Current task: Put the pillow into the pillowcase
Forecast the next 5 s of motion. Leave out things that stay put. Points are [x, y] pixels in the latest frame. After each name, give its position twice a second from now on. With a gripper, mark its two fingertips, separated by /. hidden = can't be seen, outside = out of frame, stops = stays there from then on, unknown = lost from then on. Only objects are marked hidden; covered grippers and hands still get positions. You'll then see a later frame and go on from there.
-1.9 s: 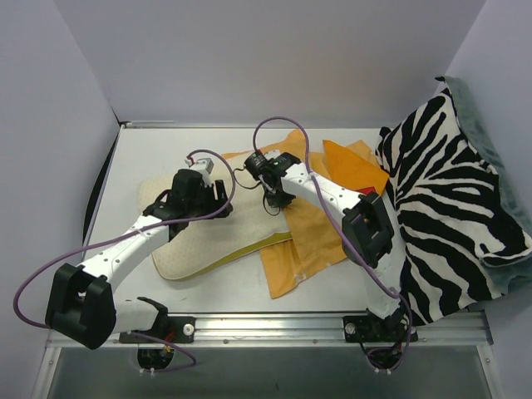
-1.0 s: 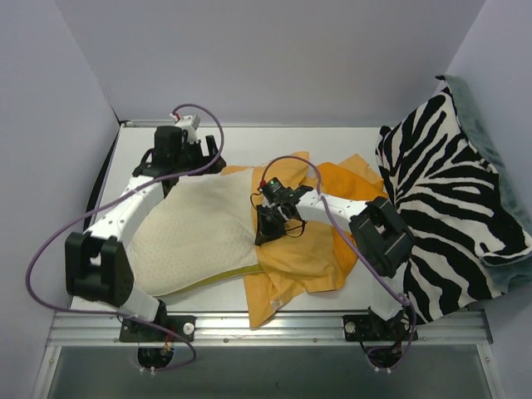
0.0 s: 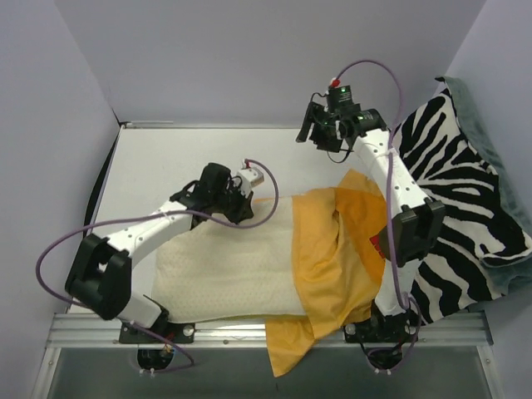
cream pillow with yellow edge: [243, 261] [248, 268] [248, 266] [248, 263] [236, 258] [229, 255] [224, 253] [224, 246] [226, 233] [233, 227] [228, 241]
orange pillowcase: [334, 262] [334, 279] [333, 275] [331, 255] [315, 234] [301, 218] [293, 208] [293, 203] [293, 196] [295, 202] [298, 219]
robot's left gripper: [252, 214]/[252, 214] [258, 229]/[258, 229] [258, 227]/[258, 227] [263, 224]/[263, 224] [224, 214]/[224, 214] [198, 217]/[207, 217] [241, 242]/[262, 258] [252, 270]/[255, 274] [257, 221]/[257, 221] [255, 240]/[256, 240] [215, 213]/[240, 215]
robot's right gripper: [297, 141]/[317, 148] [291, 213]/[306, 213] [275, 205]/[278, 205] [244, 200]/[246, 200] [208, 190]/[210, 191] [253, 193]/[270, 200] [302, 263]/[325, 268] [307, 288]/[318, 293] [257, 269]/[260, 269] [269, 279]/[290, 277] [237, 189]/[259, 189]

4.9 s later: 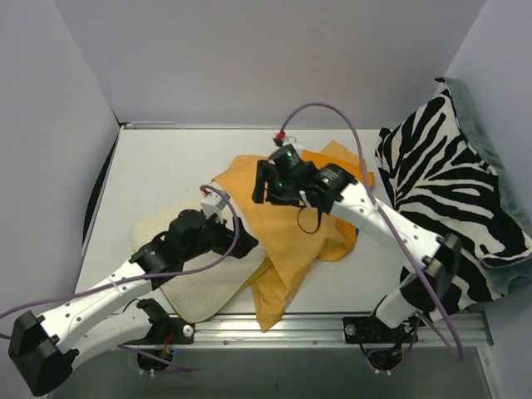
cream pillow with yellow edge: [228, 239] [228, 244] [233, 249] [241, 255] [248, 261] [263, 265] [271, 270] stops
orange pillowcase: [296, 218] [304, 223] [311, 228] [318, 233] [324, 238] [335, 246] [340, 256] [341, 258] [341, 258] [341, 258] [334, 250]
robot's left gripper: [236, 232]/[257, 239] [182, 197]/[208, 196] [201, 224]/[221, 224] [205, 215]/[222, 213] [227, 233]/[227, 233] [249, 223]/[249, 223] [270, 237]/[270, 237] [269, 236]/[269, 236] [269, 235]/[269, 235] stops
robot's right gripper: [254, 198]/[274, 199] [251, 228]/[268, 226] [266, 246]/[284, 244] [266, 247]/[285, 245] [266, 248]/[285, 246] [285, 160]/[306, 166] [263, 210]/[284, 205] [261, 201]/[263, 201] [250, 188]/[265, 189] [281, 216]/[295, 211] [262, 207]/[265, 207]

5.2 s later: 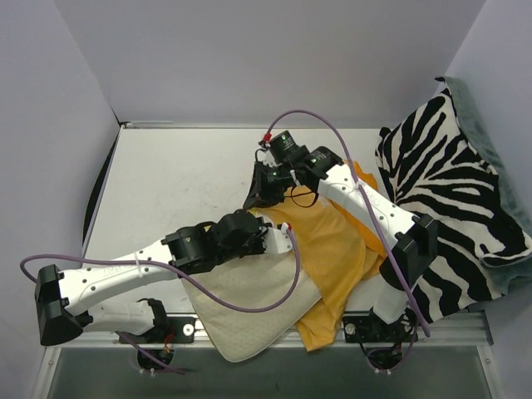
cream pillow with yellow edge: [266, 269] [256, 249] [249, 249] [250, 241] [251, 226] [261, 217] [266, 212] [260, 205] [244, 203] [245, 232] [244, 256]
orange pillowcase: [327, 244] [294, 206] [293, 203] [289, 197] [287, 188] [294, 172] [297, 163] [289, 162] [268, 165] [277, 192] [290, 222]
robot's left gripper: [261, 230]/[261, 230] [234, 212]/[234, 212] [216, 218]/[241, 233] [268, 272]/[288, 294] [263, 261]/[263, 261] [286, 221]/[286, 221] [287, 213]/[287, 213] [277, 194]/[277, 194] [261, 234]/[261, 234] [271, 287]/[271, 287] [248, 306]/[248, 306]
robot's right gripper: [243, 208]/[246, 208] [229, 187]/[231, 189] [270, 179]/[290, 193] [313, 248]/[339, 262] [332, 258]/[354, 273] [315, 249]/[334, 264] [300, 223]/[316, 243] [296, 237]/[297, 238] [280, 262]/[281, 262] [315, 195]/[334, 202] [305, 181]/[324, 185]

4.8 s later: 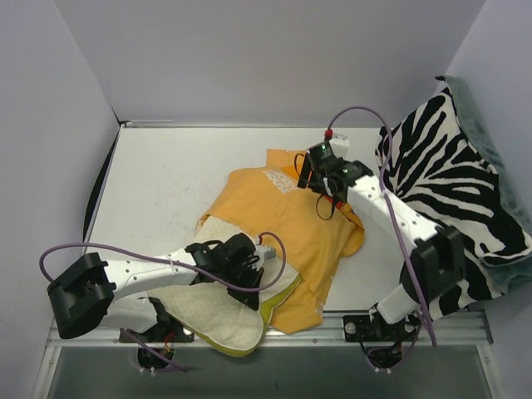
cream pillow with yellow edge: [246, 263] [241, 244] [236, 226] [233, 228] [232, 229] [231, 230] [232, 226] stops
orange pillowcase: [291, 226] [288, 215] [284, 205] [284, 206] [279, 206] [273, 206] [276, 207] [278, 207] [278, 208] [278, 206] [284, 206]
robot's left gripper: [257, 308]/[257, 308] [230, 276]/[234, 277] [208, 235]/[224, 233] [204, 260]/[211, 253] [207, 258]/[211, 254] [212, 252]/[212, 252] [208, 251]/[208, 251] stops
robot's right gripper: [306, 183]/[329, 189] [325, 190]/[337, 195] [301, 165]/[321, 169] [245, 211]/[260, 203] [252, 209]/[254, 208] [206, 240]/[208, 239] [227, 221]/[245, 225] [297, 119]/[319, 127] [289, 157]/[308, 159] [319, 152]/[321, 152] [361, 167]/[393, 176]

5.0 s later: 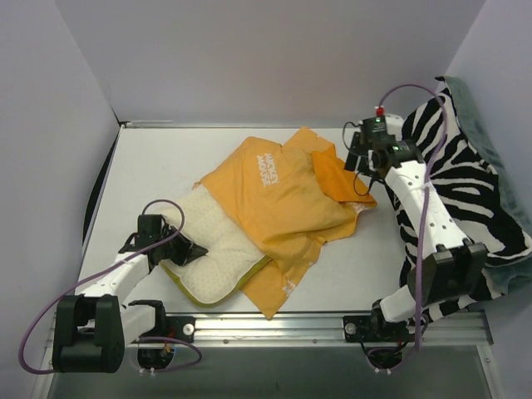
orange pillowcase: [284, 206] [284, 206] [284, 206] [287, 205] [293, 203] [296, 202] [295, 203] [295, 204] [288, 210] [280, 216] [280, 216]
robot's right gripper: [354, 168]/[384, 176] [296, 159]/[318, 157] [316, 158]/[333, 158] [315, 172]/[322, 172] [359, 155]/[362, 155] [363, 163]/[386, 167] [235, 200]/[254, 191] [243, 194]/[245, 193] [203, 232]/[204, 231] [235, 220]/[251, 221] [285, 217]/[302, 211]

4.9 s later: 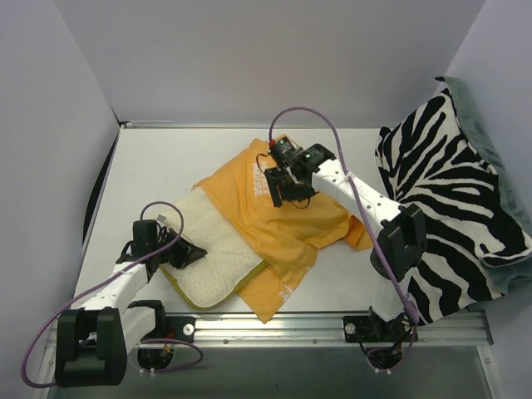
cream pillow with yellow edge: [229, 228] [229, 228] [233, 229] [240, 241] [243, 245] [246, 245] [250, 244] [251, 245] [251, 251] [247, 264] [243, 276]
orange pillowcase: [281, 216] [278, 217] [279, 219] [298, 233] [311, 239] [312, 238] [314, 237] [313, 237] [308, 238] [308, 255] [308, 268]
robot's left gripper: [206, 252]/[206, 252] [206, 252]/[206, 252] [209, 253]/[209, 253] [212, 244]/[230, 236] [180, 224]/[204, 216] [196, 231]/[196, 231] [203, 226]/[203, 226] [203, 226]/[203, 226] [209, 219]/[209, 219] [215, 221]/[215, 221] [202, 230]/[223, 227]
robot's right gripper: [278, 206]/[297, 201] [253, 232]/[255, 231] [272, 245]/[274, 245] [276, 239]/[296, 231] [246, 177]/[267, 175] [252, 191]/[255, 190] [243, 198]/[264, 194] [262, 196]/[264, 195] [215, 229]/[217, 228] [258, 201]/[260, 201] [260, 229]/[262, 229]

